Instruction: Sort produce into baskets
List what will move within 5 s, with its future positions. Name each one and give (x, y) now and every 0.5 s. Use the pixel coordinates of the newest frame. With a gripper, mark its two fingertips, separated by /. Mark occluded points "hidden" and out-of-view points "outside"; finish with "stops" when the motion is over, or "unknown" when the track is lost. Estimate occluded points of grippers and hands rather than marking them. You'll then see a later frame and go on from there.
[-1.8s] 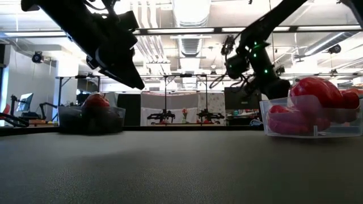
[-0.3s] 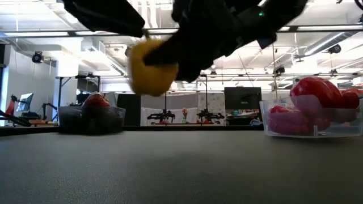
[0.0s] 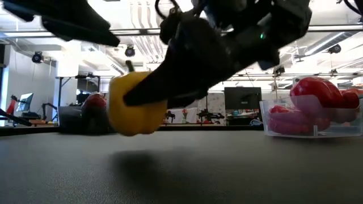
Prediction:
yellow bell pepper: (137, 103) (129, 117) (130, 117) (126, 101) (102, 39) hidden hidden hidden hidden hidden hidden
left gripper: (109, 26)/(118, 43) (133, 70)/(124, 76) (134, 84)/(120, 87) (131, 67)/(124, 68) (104, 3)/(98, 6) outside outside outside outside outside (60, 23)/(57, 24)
right gripper: (125, 100)/(147, 108) (116, 115)/(142, 119) (116, 115)/(142, 119) (135, 135)/(156, 124) (168, 109)/(168, 95) (168, 109)/(168, 96) (166, 107)/(165, 93) (164, 105)/(163, 91) (204, 90)/(206, 80) (341, 31)/(346, 26) outside

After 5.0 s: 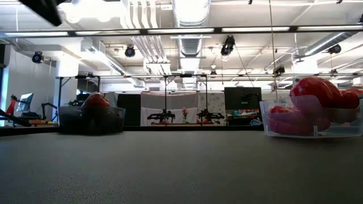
yellow bell pepper: hidden hidden hidden hidden hidden (246, 82) (181, 110) (165, 118) stops
left gripper: (60, 23)/(57, 24) (115, 6)/(112, 9) (131, 15)/(128, 17) (141, 20)/(138, 22) (140, 20)/(137, 22) (109, 28)/(106, 31) (100, 41)/(97, 43) (92, 47)/(89, 49) (115, 56)/(118, 53) (148, 72)/(147, 75) (171, 104)/(156, 105)
right gripper: outside outside outside outside outside (276, 92)/(244, 79) (188, 123)/(184, 108) (183, 78)/(192, 67) (216, 30)/(222, 30) (228, 12)/(239, 19) (235, 19)/(241, 27)

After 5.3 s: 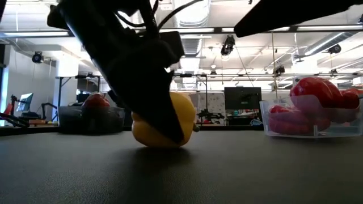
clear basket of red produce: (314, 115) (314, 115) (314, 115) (314, 115) (314, 115) (314, 115) (314, 115) (317, 116) (321, 116) stops
left gripper: (181, 141)/(157, 124) outside outside outside outside outside (127, 59)/(123, 61) (120, 59)/(117, 62) (117, 63)/(114, 67) (111, 57)/(109, 61) (101, 53)/(99, 53)
right gripper: (235, 30)/(238, 36) (223, 45)/(226, 50) (211, 60)/(214, 65) (204, 63)/(208, 67) (203, 30)/(209, 44) (191, 20)/(197, 36) (203, 47)/(207, 53) (257, 54)/(261, 56) (276, 50)/(280, 52) (277, 62)/(281, 63) (282, 60)/(285, 61)

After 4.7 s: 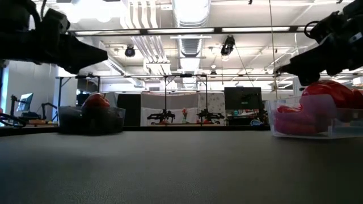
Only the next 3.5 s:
left gripper: (107, 54)/(106, 58) (97, 53)/(94, 49) (97, 60)/(93, 55) (97, 65)/(93, 60) (97, 67)/(93, 62) stops
right gripper: (277, 70)/(281, 71) (285, 53)/(288, 54) stops

